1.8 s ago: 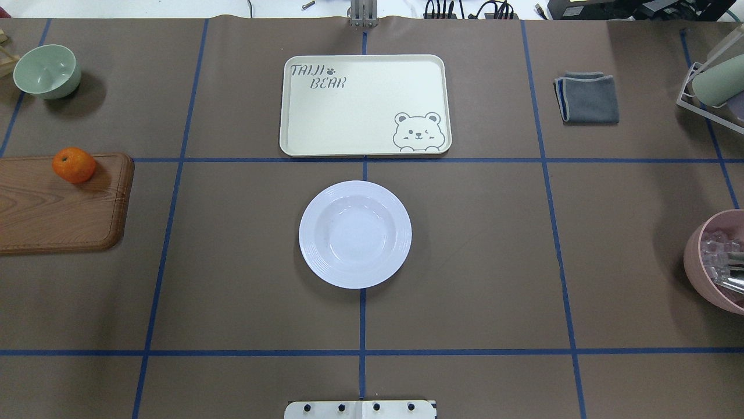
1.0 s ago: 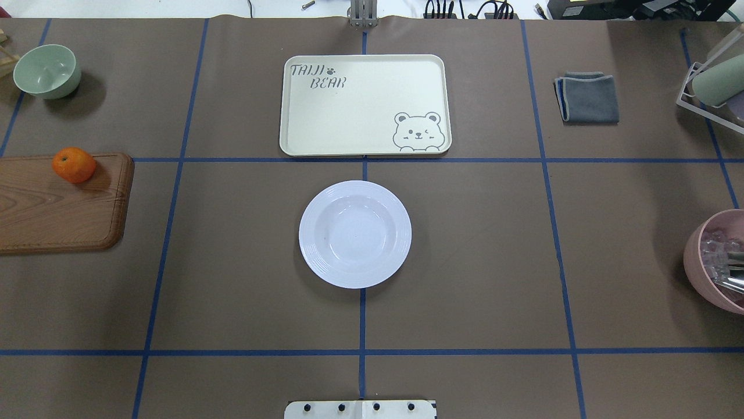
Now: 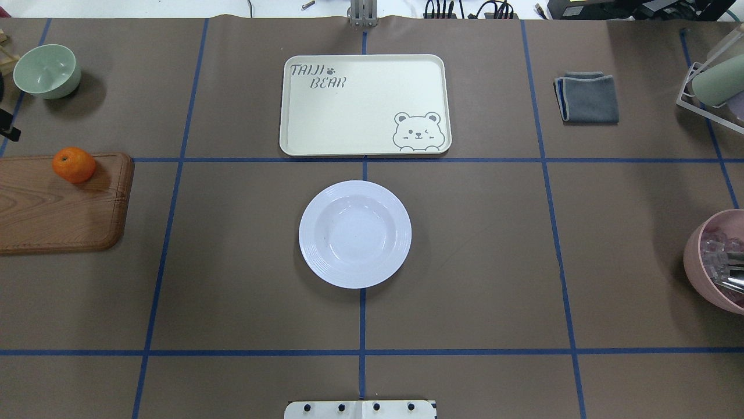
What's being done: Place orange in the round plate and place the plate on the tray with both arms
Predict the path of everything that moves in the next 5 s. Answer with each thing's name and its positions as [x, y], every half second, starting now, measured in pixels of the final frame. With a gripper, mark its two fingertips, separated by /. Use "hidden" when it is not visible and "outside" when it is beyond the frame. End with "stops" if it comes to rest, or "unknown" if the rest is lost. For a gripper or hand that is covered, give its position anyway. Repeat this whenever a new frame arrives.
orange: [74, 165] [74, 165] [74, 165] [74, 165] [88, 157] [121, 138] [193, 137] [299, 182] [346, 215] [350, 228] [349, 231]
robot's left gripper: outside/[43, 140] [39, 147]/[84, 146] [40, 152]/[84, 151] [47, 164]/[90, 163] [53, 169]/[92, 169] [83, 148]/[115, 148] [193, 148]/[226, 140] [302, 201]/[336, 192] [331, 221]/[363, 213] [333, 235]/[365, 228] [328, 238]/[366, 229]

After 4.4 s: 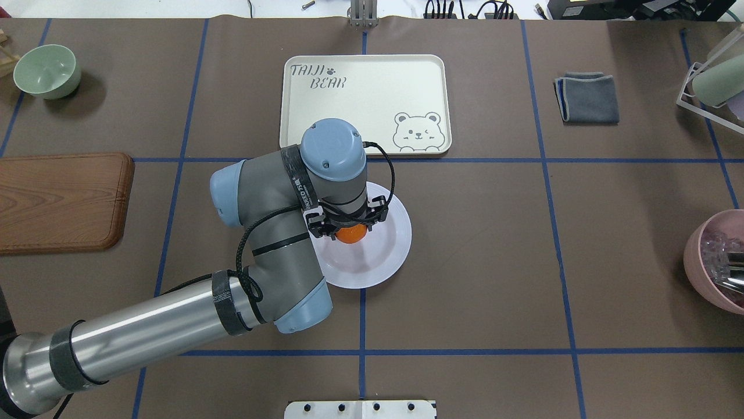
orange: [350, 227] [349, 230] [349, 233] [349, 233] [349, 233] [349, 233] [349, 233] [349, 233] [348, 233] [341, 231] [329, 226]
white round plate: [355, 234] [355, 234] [355, 234] [355, 234] [355, 234] [355, 234] [355, 234] [355, 234] [354, 234] [347, 232] [335, 229]
robot's left gripper: [334, 233]/[365, 225] [331, 238]/[363, 230] [306, 218]/[350, 207] [197, 147]/[245, 144] [105, 108]/[155, 112] [74, 99]/[126, 106] [69, 98]/[120, 105] stops
robot's right gripper: outside outside [717, 136]/outside [574, 136]/[615, 142] [457, 161]/[487, 178] [401, 192]/[427, 213] [390, 206]/[416, 227] [388, 215]/[414, 235] [376, 218]/[402, 237] [369, 222]/[395, 240] [368, 225]/[378, 233]

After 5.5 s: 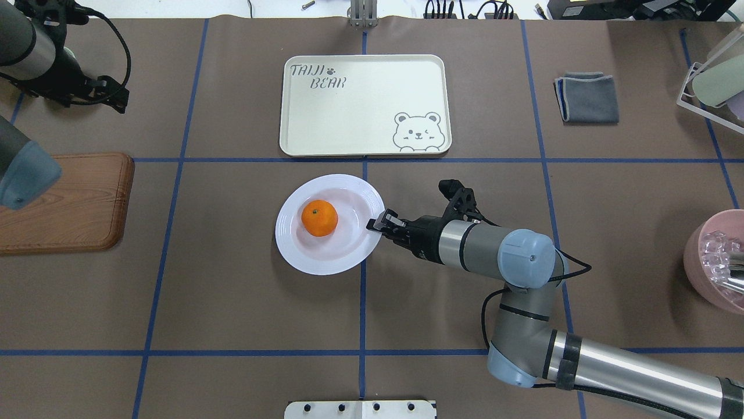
orange: [320, 218] [310, 164] [326, 104] [337, 79] [344, 86] stops
white round plate: [330, 225] [324, 173] [337, 113] [347, 85] [351, 95] stops
robot's left gripper: [68, 101]/[120, 107] [69, 103]/[120, 109] [70, 103]/[121, 109] [70, 102]/[122, 108] [71, 102]/[122, 108] [70, 101]/[121, 107] [17, 84]/[71, 96] outside outside outside outside
robot's right gripper: [362, 215]/[364, 218] [361, 169]/[362, 171] [374, 107]/[375, 109] [376, 90]/[377, 91] [383, 105]/[389, 114] [412, 110]/[444, 132] [534, 121]/[582, 128] [702, 122]/outside outside outside outside

